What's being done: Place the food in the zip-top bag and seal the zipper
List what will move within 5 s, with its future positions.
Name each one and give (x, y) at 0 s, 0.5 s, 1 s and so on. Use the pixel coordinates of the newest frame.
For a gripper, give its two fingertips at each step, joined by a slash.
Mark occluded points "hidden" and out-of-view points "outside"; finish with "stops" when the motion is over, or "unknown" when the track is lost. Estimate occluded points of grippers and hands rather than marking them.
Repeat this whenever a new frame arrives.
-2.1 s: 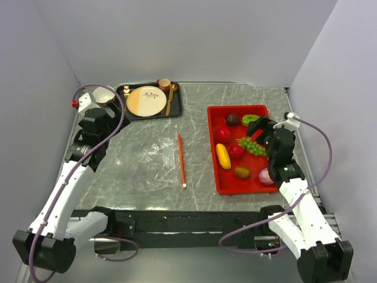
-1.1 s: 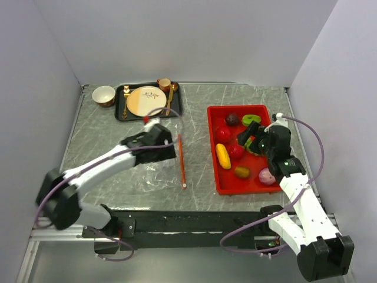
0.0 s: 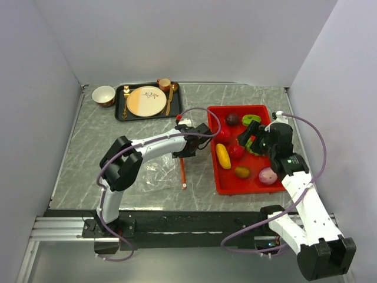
robot's left gripper: (175, 155)/(185, 154) (175, 157)/(183, 156) (178, 158)/(178, 158) (174, 149)/(174, 149) (174, 151)/(174, 151) (177, 150)/(177, 150) (172, 149)/(172, 149) (161, 148)/(161, 148) (167, 147)/(167, 147) (172, 147)/(172, 147) (173, 147)/(173, 147)
robot's right gripper: (239, 137)/(256, 143) (239, 137)/(255, 143) (236, 138)/(252, 144) (211, 148)/(220, 150) (187, 150)/(195, 152) (183, 152)/(185, 152) (189, 151)/(189, 151) (189, 154)/(189, 154) (196, 137)/(209, 140) (245, 143)/(260, 154) (251, 131)/(260, 147)

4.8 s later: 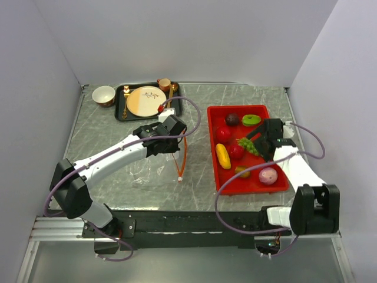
clear zip-top bag with orange zipper: (157, 161) (157, 161) (157, 161) (157, 161) (157, 161) (157, 161) (159, 160) (162, 159) (165, 159) (169, 160) (171, 161)
green grape bunch: (253, 147) (253, 147) (253, 147) (256, 148) (253, 143) (228, 131) (205, 139) (189, 145) (187, 148) (188, 149) (190, 160)
robot's left gripper: (173, 147)/(173, 147) (173, 147)/(173, 147) (173, 148)/(173, 148) (173, 148)/(173, 148) (173, 148)/(173, 148) (173, 148)/(173, 148) (177, 146)/(177, 146) (180, 145)/(180, 145) (181, 145)/(181, 145) stops
robot's right gripper: (250, 139)/(261, 154) (251, 132)/(258, 148) (249, 140)/(256, 156) (250, 142)/(253, 149) (254, 139)/(254, 139) (227, 132)/(227, 132) (201, 142)/(201, 142) (190, 147)/(190, 147) (189, 151)/(189, 151) (186, 150)/(187, 150) (188, 146)/(202, 142)

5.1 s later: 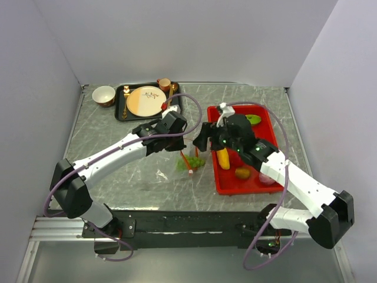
clear zip-top bag with orange zipper: (171, 161) (168, 163) (166, 164) (166, 164) (168, 163) (177, 146) (173, 143) (162, 138) (161, 143) (163, 152) (164, 154)
green grape bunch: (191, 163) (188, 163) (184, 164) (184, 165) (187, 162) (185, 138) (175, 144) (158, 150) (152, 155) (152, 161) (151, 162)
robot's left gripper: (183, 146)/(183, 146) (179, 150)/(179, 150) (177, 156)/(177, 156) (177, 156)/(177, 156) (177, 155)/(177, 155) (172, 137)/(172, 137) (163, 136)/(163, 136) (158, 119)/(158, 119) (163, 132)/(163, 132) (171, 139)/(171, 139) (174, 141)/(174, 141)
robot's right gripper: (194, 142)/(208, 139) (197, 156)/(205, 156) (187, 170)/(196, 172) (184, 174)/(193, 178) (192, 172)/(192, 172) (195, 138)/(195, 138) (199, 145)/(199, 145) (183, 141)/(183, 141) (182, 156)/(183, 156) (206, 144)/(220, 147) (246, 147)/(263, 158)

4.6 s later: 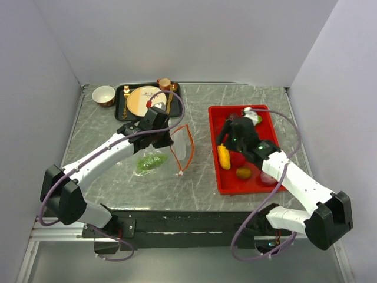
purple onion: (269, 176) (269, 176) (269, 176) (263, 167) (256, 157) (255, 156) (255, 154) (255, 149) (250, 144) stops
robot's right gripper: (217, 138)/(231, 143) (253, 150)/(269, 163) (264, 162)/(277, 178) (262, 162)/(272, 175) (254, 150)/(265, 162) (253, 143)/(265, 155) (253, 150)/(264, 161) (254, 147)/(261, 154) (252, 146)/(261, 154) (246, 142)/(257, 153) (245, 138)/(256, 149)

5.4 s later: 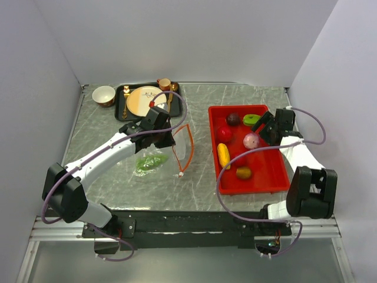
purple onion: (252, 141) (252, 142) (249, 141) (249, 131) (220, 134) (194, 144) (173, 154) (168, 150) (161, 145) stops
robot's left gripper: (175, 143)/(175, 143) (175, 143)/(175, 143) (175, 143)/(175, 143) (175, 143)/(175, 143) (175, 143)/(175, 143) (179, 144)/(179, 144) (181, 142)/(181, 142) (173, 137)/(173, 137) stops
robot's right gripper: (252, 129)/(264, 140) (247, 136)/(260, 146) (246, 137)/(257, 144) (247, 127)/(259, 134) (220, 130)/(230, 135) (197, 139)/(206, 142) (191, 145)/(198, 147) (197, 143)/(210, 147) (222, 136)/(238, 145) (227, 136)/(244, 144) (230, 140)/(245, 148)

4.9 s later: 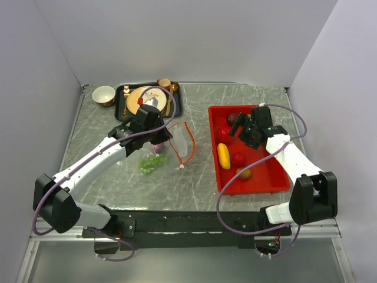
red apple: (239, 159) (239, 159) (239, 158) (239, 158) (238, 154) (232, 148) (219, 142) (199, 141) (185, 139) (178, 141) (172, 152)
robot's right gripper: (229, 135)/(245, 143) (232, 154)/(246, 162) (234, 157)/(245, 163) (234, 155)/(246, 161) (234, 152)/(245, 158) (228, 145)/(239, 151) (214, 139)/(223, 142) (190, 142)/(200, 143) (183, 138)/(193, 139) (175, 139)/(186, 139) (186, 132)/(202, 132)

